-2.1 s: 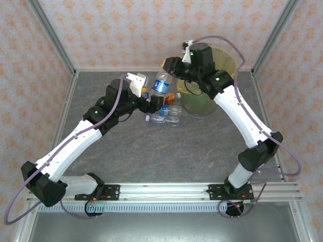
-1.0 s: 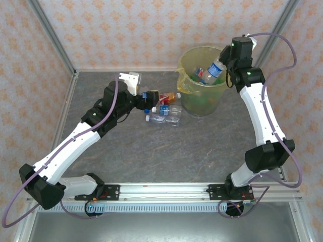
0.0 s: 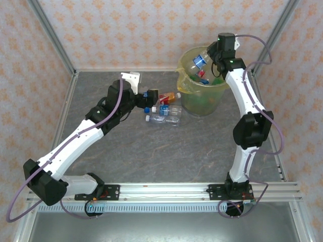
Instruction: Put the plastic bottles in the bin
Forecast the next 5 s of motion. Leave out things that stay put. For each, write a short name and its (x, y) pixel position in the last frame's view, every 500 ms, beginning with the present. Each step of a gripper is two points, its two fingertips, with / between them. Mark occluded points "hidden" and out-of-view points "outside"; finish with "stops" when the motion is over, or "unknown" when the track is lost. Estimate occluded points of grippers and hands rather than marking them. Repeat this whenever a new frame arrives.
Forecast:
blue-label bottle with blue cap: (199, 62) (198, 71) stops
large clear bottle with white cap: hidden (130, 94) (130, 94) (130, 94) (129, 95) (129, 95) (131, 90) (140, 78) (154, 77) (159, 82) (163, 81)
robot's left gripper: (136, 87)/(155, 90) (129, 84)/(148, 86) (117, 89)/(136, 87) (115, 88)/(130, 85) (120, 91)/(134, 90) (122, 94)/(134, 93) (122, 97)/(132, 96) (133, 81)/(144, 82) (152, 79)/(162, 82) (157, 80)/(166, 84) (158, 81)/(167, 85)
robot's right gripper: (213, 48)/(216, 51) (206, 42)/(217, 55) (210, 34)/(225, 47) (197, 42)/(216, 51) (197, 46)/(215, 55) (195, 50)/(213, 58) (197, 51)/(214, 60) (187, 53)/(203, 61) (171, 57)/(180, 61) (162, 57)/(168, 60) (161, 60)/(166, 62)

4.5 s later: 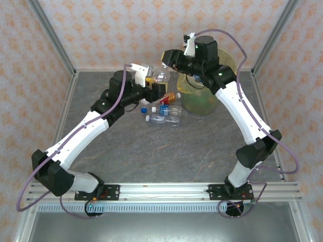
large clear bottle with white cap: (159, 82) (163, 81) (166, 79) (202, 59) (216, 68) (216, 72) (214, 73) (214, 74) (215, 73) stops
robot's left gripper: (157, 80)/(166, 84) (158, 81)/(167, 85) (156, 78)/(171, 84) (147, 73)/(164, 80) (146, 76)/(162, 82) (144, 76)/(162, 82) (143, 76)/(160, 81) (140, 76)/(157, 79) (128, 78)/(145, 76) (132, 101)/(147, 97) (138, 100)/(150, 98)
robot's right gripper: (162, 57)/(167, 60) (161, 60)/(166, 62) (167, 58)/(171, 60) (215, 36)/(219, 40) (230, 38)/(236, 40) (225, 48)/(231, 49) (219, 55)/(224, 56) (215, 58)/(225, 58) (205, 54)/(224, 57) (209, 41)/(228, 49) (213, 51)/(231, 60)

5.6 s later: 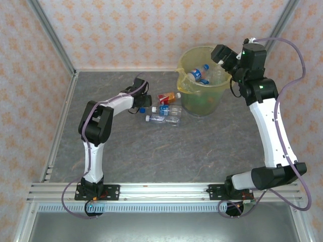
blue-label bottle with blue cap: (143, 98) (143, 80) (150, 77) (154, 78) (157, 79) (183, 71) (209, 63) (204, 59) (198, 59) (198, 61) (198, 62)
robot's left gripper: (140, 102)/(148, 101) (140, 79)/(148, 79) (149, 78)/(158, 81) (154, 81)/(162, 84) (152, 80)/(166, 87) (139, 77)/(157, 80) (138, 78)/(156, 80) (134, 78)/(152, 80) (133, 81)/(152, 83) (133, 81)/(151, 83) (129, 83)/(147, 85)
robot's right gripper: (217, 50)/(234, 62) (197, 53)/(208, 61) (159, 60)/(170, 65) (150, 68)/(160, 72) (152, 67)/(161, 70) (210, 51)/(217, 59) (218, 51)/(222, 61) (211, 38)/(218, 55) (214, 40)/(222, 57) (196, 25)/(207, 39) (191, 38)/(202, 51)

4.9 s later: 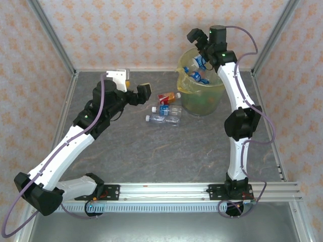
slim clear bottle with white cap: (164, 120) (164, 120) (164, 120) (164, 120) (164, 120) (164, 120) (164, 120) (164, 107) (165, 94) (165, 81) (191, 72)
robot's left gripper: (129, 83)/(148, 84) (129, 84)/(147, 86) (130, 98)/(147, 99) (135, 116)/(149, 111) (139, 123)/(146, 115) (143, 123)/(146, 114) (148, 122)/(150, 114) (147, 116)/(148, 112) (141, 100)/(142, 96) (145, 78)/(146, 73) (165, 59)/(167, 55)
robot's right gripper: (190, 36)/(201, 49) (197, 42)/(209, 56) (198, 39)/(211, 52) (201, 58)/(215, 71) (202, 71)/(217, 79) (201, 72)/(218, 78) (201, 73)/(218, 78) (202, 73)/(219, 79) (207, 72)/(224, 78) (210, 74)/(228, 82) (220, 72)/(238, 81)

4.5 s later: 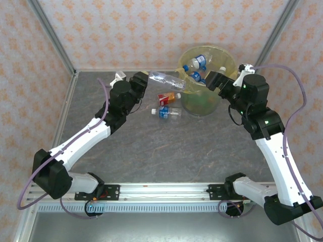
slim clear bottle with white cap: (165, 81) (191, 72) (208, 70) (208, 76) (205, 74) stops
robot's left gripper: (144, 78)/(146, 74) (165, 59)/(166, 55) (191, 59)/(195, 54) (181, 63)/(191, 51) (162, 67)/(174, 55) (140, 102)/(150, 90) (144, 114)/(148, 104) (151, 117)/(154, 108) (154, 113)/(156, 107) (153, 114)/(154, 107) (155, 111)/(156, 105)
robot's right gripper: (210, 74)/(228, 82) (220, 72)/(238, 81) (231, 70)/(249, 80) (228, 70)/(248, 80) (220, 71)/(239, 79) (204, 74)/(221, 80) (198, 80)/(213, 85) (198, 82)/(214, 88) (199, 83)/(216, 88) (200, 83)/(216, 88) (202, 83)/(219, 89)

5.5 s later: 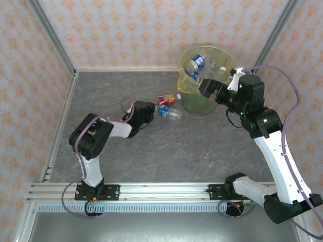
blue-label bottle with white cap: (167, 112) (166, 92) (183, 67) (206, 70) (209, 71) (212, 73) (209, 78) stops
robot's left gripper: (154, 108)/(154, 105) (149, 88)/(150, 85) (161, 61)/(161, 57) (184, 61)/(186, 58) (194, 59)/(198, 57) (197, 57)/(209, 54) (188, 55)/(202, 50) (159, 59)/(176, 50) (142, 84)/(158, 76) (153, 95)/(167, 90) (154, 85)/(168, 82)
robot's right gripper: (203, 83)/(219, 89) (213, 79)/(231, 87) (221, 76)/(239, 85) (228, 76)/(246, 86) (231, 74)/(249, 84) (230, 75)/(249, 85) (227, 74)/(245, 84) (217, 74)/(235, 83) (213, 74)/(230, 84) (210, 75)/(226, 84) (210, 76)/(225, 86)

